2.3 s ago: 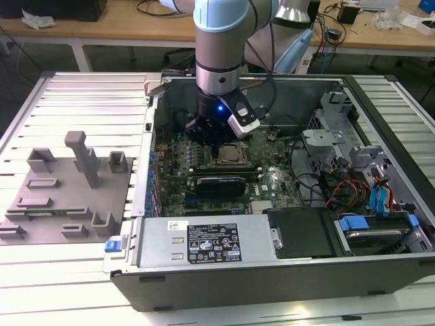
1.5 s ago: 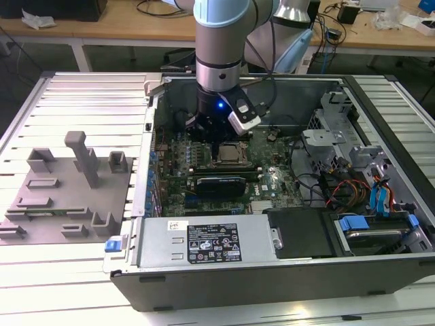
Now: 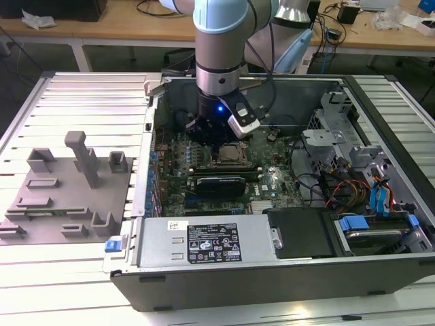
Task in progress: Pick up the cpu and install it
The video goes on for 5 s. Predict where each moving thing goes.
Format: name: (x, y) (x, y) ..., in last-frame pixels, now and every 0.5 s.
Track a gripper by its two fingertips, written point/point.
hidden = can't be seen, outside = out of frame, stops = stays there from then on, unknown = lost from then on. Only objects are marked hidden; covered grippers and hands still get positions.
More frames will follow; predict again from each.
thin metal CPU socket lever: (211, 155) (211, 155) (211, 154) (211, 154) (211, 154) (210, 153) (210, 151) (210, 147) (209, 143) (208, 139) (208, 137)
gripper: (215, 156)/(214, 156) (215, 156)/(215, 156) (215, 156)/(215, 156) (215, 156)/(215, 156) (214, 156)/(214, 156) (213, 155)/(213, 155) (213, 155)/(212, 155) (213, 153)/(212, 153) (213, 147)/(213, 147) (224, 147)/(224, 147) (227, 143)/(227, 143)

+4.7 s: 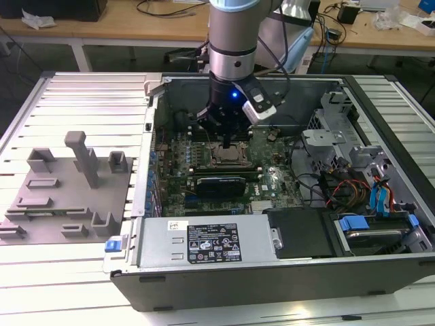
gripper: (226, 147)/(226, 147) (227, 142)/(227, 142) (227, 142)/(227, 142) (227, 142)/(227, 142) (227, 142)/(227, 142) (224, 142)/(224, 142) (214, 142)/(214, 142) (202, 141)/(201, 141) (200, 138)/(199, 138) (199, 133)/(199, 133) (201, 131)/(201, 131)

